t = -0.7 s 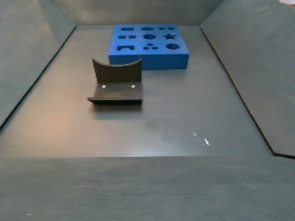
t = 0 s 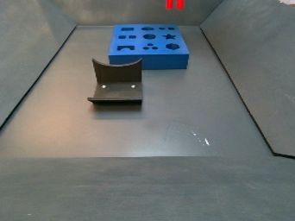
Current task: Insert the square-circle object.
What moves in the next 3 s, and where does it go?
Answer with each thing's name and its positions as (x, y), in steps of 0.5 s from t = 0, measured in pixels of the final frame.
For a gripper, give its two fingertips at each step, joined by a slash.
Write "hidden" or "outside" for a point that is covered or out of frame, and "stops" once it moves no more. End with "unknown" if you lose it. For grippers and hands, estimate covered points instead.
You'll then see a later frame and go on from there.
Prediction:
red two-pronged peg: (175, 1) (171, 6) (170, 9) (169, 12) (167, 16) (166, 20) (164, 24)
robot gripper: outside outside outside (160, 9)/(178, 8) (159, 13)/(177, 12) (157, 18)/(175, 17) (155, 23)/(173, 22)

